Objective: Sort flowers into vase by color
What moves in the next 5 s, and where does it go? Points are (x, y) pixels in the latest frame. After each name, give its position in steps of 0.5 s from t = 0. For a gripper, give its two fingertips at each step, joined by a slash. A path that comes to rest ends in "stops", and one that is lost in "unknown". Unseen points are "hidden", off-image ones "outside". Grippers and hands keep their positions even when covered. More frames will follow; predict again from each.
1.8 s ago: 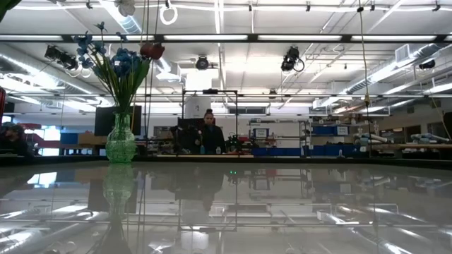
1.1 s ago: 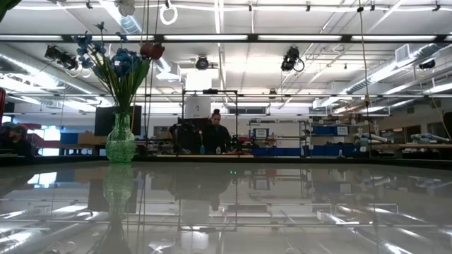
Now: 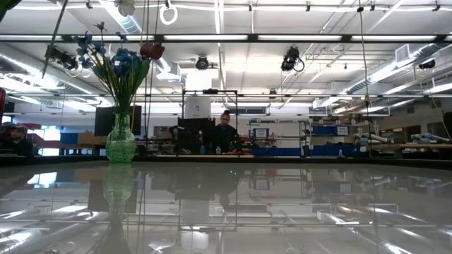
red ribbed glass vase: (1, 106) (1, 106) (1, 106) (1, 106) (1, 106) (1, 106) (1, 106) (1, 106) (1, 106) (4, 107) (15, 112)
bunch of white flowers: (14, 4) (14, 4) (14, 4) (14, 4) (14, 4) (14, 4) (14, 4) (14, 4) (14, 4) (17, 5) (32, 9)
robot's right gripper: outside outside/(237, 1) outside/(243, 7) outside/(239, 2) outside outside outside outside outside outside outside

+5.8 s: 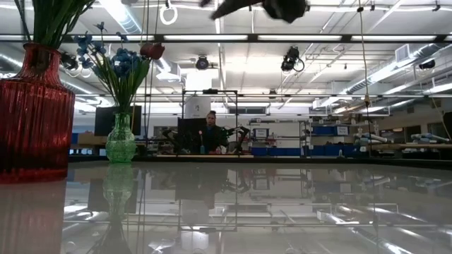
black rose with dark stem: hidden hidden (153, 7) (183, 14) hidden hidden hidden (214, 6) (215, 8) (200, 9) (125, 12)
robot's right gripper: (207, 9)/(216, 19) (214, 8)/(227, 20) outside outside outside outside outside outside outside outside outside

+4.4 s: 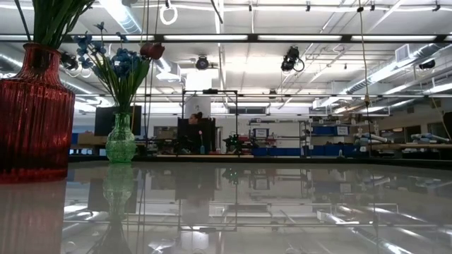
bunch of white flowers: (55, 16) (55, 16) (55, 16) (55, 16) (55, 16) (55, 16) (55, 16) (55, 16) (56, 16) (56, 17) (42, 13)
black rose with dark stem: (215, 8) (140, 11) hidden (31, 14) (18, 14) hidden hidden hidden hidden (30, 10) hidden
robot's right gripper: outside outside outside/(207, 1) outside outside (205, 18)/(214, 33) (129, 53)/(148, 80) (69, 51)/(98, 76) (67, 47)/(96, 73) (65, 45)/(94, 71) (63, 44)/(93, 71)

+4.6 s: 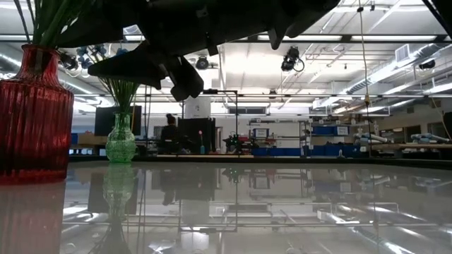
bunch of white flowers: (56, 17) (39, 12) (32, 20) (71, 80) (109, 139) (125, 153) (120, 154) (118, 154) (116, 154) (150, 137) (185, 67)
black tulip with green leaves: (21, 16) hidden hidden hidden (95, 88) (20, 158) (12, 152) (9, 150) (8, 151) (33, 146) (88, 134)
black rose with dark stem: (30, 10) hidden hidden hidden (169, 27) (208, 156) (208, 160) (208, 161) (208, 161) (231, 155) (272, 134)
robot's left gripper: outside outside outside outside (100, 5)/outside (76, 51)/(66, 28) outside outside outside outside (101, 97)/(101, 89)
robot's right gripper: (64, 44)/(93, 71) (61, 42)/(90, 70) (55, 29)/(85, 58) (72, 56)/(99, 78) (181, 86)/(204, 99) (313, 47)/(335, 52) (315, 32)/(333, 38) (319, 43)/(335, 49) (319, 40)/(335, 47) (332, 39)/(347, 45) (345, 26)/(358, 32)

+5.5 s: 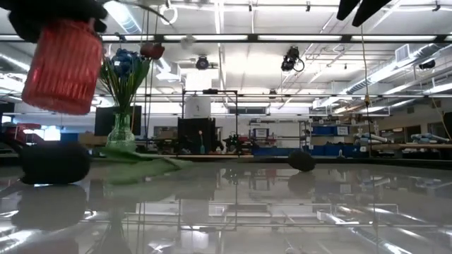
red ribbed glass vase: (64, 66) (40, 86) (23, 104) (6, 121) (2, 79) (2, 110) hidden hidden hidden hidden hidden
bunch of white flowers: (92, 4) (64, 7) (47, 14) (30, 21) (20, 16) (23, 17) (22, 18) (30, 20) stops
black rose with dark stem: (265, 160) (237, 162) (239, 162) stops
robot's left gripper: (111, 29)/(112, 19) (78, 39)/(75, 30) (25, 61)/(7, 51) (27, 89)/outside outside (20, 89)/outside outside outside outside outside outside
robot's right gripper: (342, 20)/(357, 26) (327, 8)/(343, 19) outside/(355, 14) (333, 16)/(366, 35) (313, 50)/(352, 67) (270, 62)/(301, 81) (268, 64)/(297, 83) (263, 77)/(292, 94) (239, 138)/(265, 151) (236, 149)/(254, 158) (236, 165)/(254, 172)

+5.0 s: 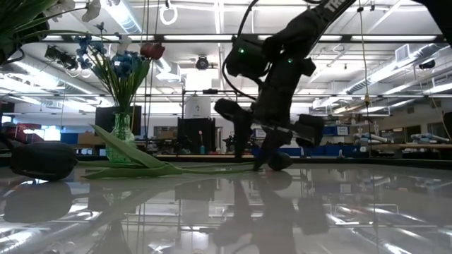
black tulip with green leaves: (114, 162) (127, 165) (192, 157) (294, 162) (396, 168) (420, 169) (412, 170) stops
black rose with dark stem: (242, 162) (230, 162) (244, 102) (266, 130) (289, 158) (293, 164) (290, 142) (237, 35) hidden hidden hidden
robot's right gripper: (236, 165)/(254, 172) (248, 172)/(250, 173) (234, 114)/(234, 114) (293, 134)/(296, 135) (270, 134)/(283, 139) (279, 168)/(291, 168) (281, 153)/(282, 154) (217, 21)/(218, 21) outside outside outside

